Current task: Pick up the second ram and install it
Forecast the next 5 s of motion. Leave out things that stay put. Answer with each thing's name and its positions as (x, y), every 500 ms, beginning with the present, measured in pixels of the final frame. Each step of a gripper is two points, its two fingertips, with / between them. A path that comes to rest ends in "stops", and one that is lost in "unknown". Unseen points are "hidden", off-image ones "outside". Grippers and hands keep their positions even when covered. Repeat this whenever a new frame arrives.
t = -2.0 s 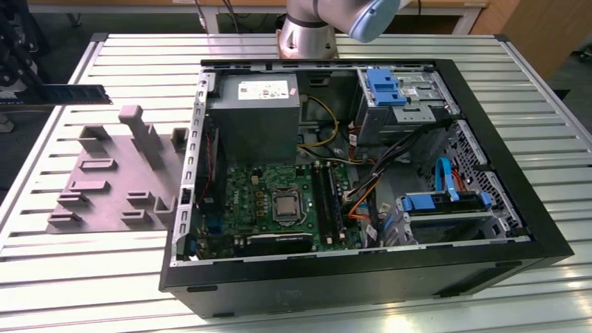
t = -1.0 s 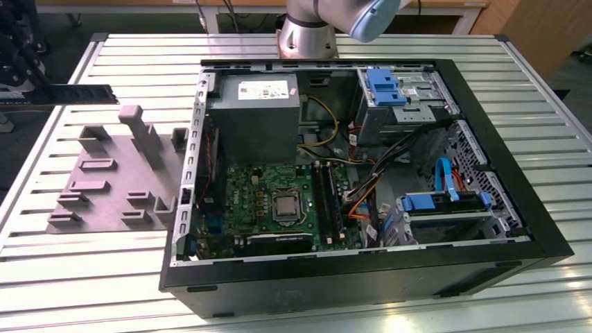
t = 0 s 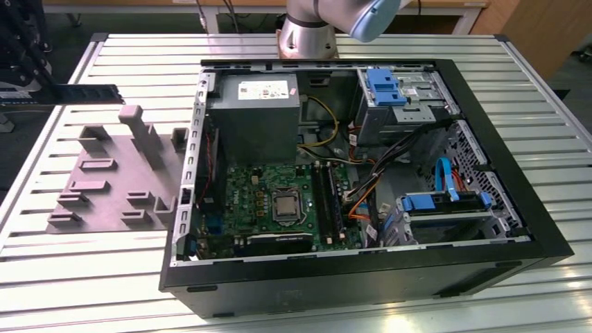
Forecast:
dark RAM stick: (56, 94) (58, 94) (62, 94) (66, 94) (71, 94) (75, 94) (80, 94) (84, 94) (89, 93) (100, 93) (110, 93)
gripper: (58, 106)/(56, 108) (60, 106)/(59, 108) (63, 106)/(62, 108) (67, 106)/(66, 108) (71, 105)/(70, 108) (75, 105)/(74, 108) (79, 105)/(78, 108) (83, 105)/(82, 108) (89, 105)/(88, 107) (99, 105)/(97, 107) (109, 104)/(108, 107)

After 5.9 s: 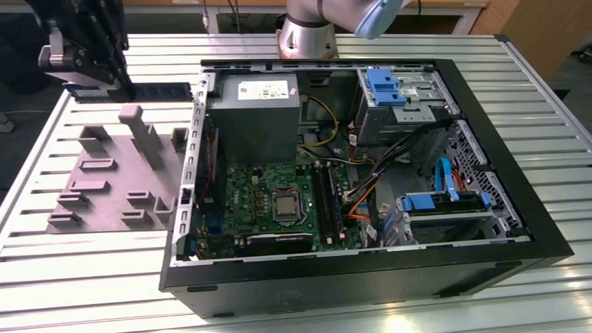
dark RAM stick: (130, 93) (139, 93) (149, 92) (160, 92) (171, 92) (179, 92) (186, 92) (193, 92) (194, 91) stops
gripper: (128, 104)/(127, 106) (137, 103)/(136, 106) (147, 103)/(146, 106) (156, 103)/(155, 105) (167, 103)/(166, 105) (175, 102)/(175, 105) (183, 102)/(183, 105) (190, 102)/(189, 104) stops

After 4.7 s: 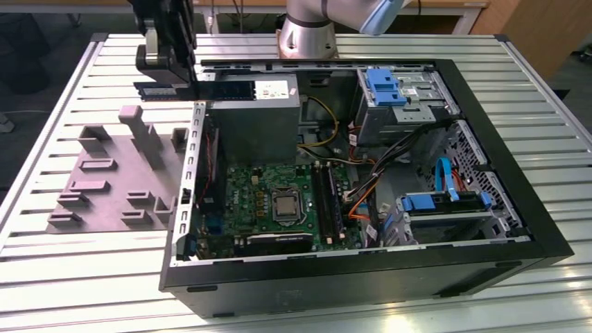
dark RAM stick: (196, 91) (200, 91) (205, 91) (212, 91) (218, 91) (225, 91) (231, 91) (238, 90) (244, 90) (251, 90) (259, 90)
gripper: (192, 102)/(192, 104) (195, 102)/(195, 104) (201, 101)/(201, 104) (207, 101)/(206, 104) (212, 101)/(212, 104) (219, 101)/(218, 103) (225, 101)/(225, 103) (232, 100)/(232, 103) (239, 100)/(239, 103) (246, 100)/(245, 103) (253, 100)/(253, 102)

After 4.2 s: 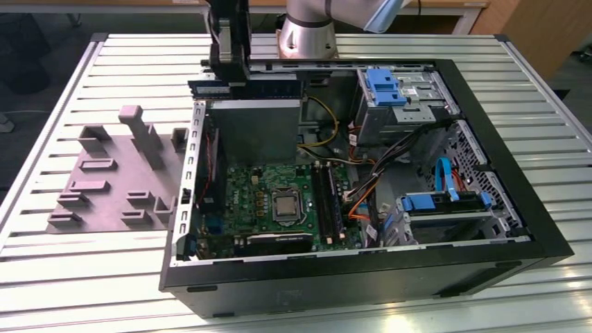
dark RAM stick: (247, 90) (254, 90) (261, 90) (265, 90) (269, 90) (279, 89) (290, 89) (300, 89) stops
gripper: (242, 100)/(241, 103) (248, 100)/(248, 102) (256, 100)/(256, 102) (263, 99)/(263, 102) (263, 99)/(263, 102) (267, 99)/(267, 102) (281, 99)/(281, 101) (291, 99)/(291, 101) stops

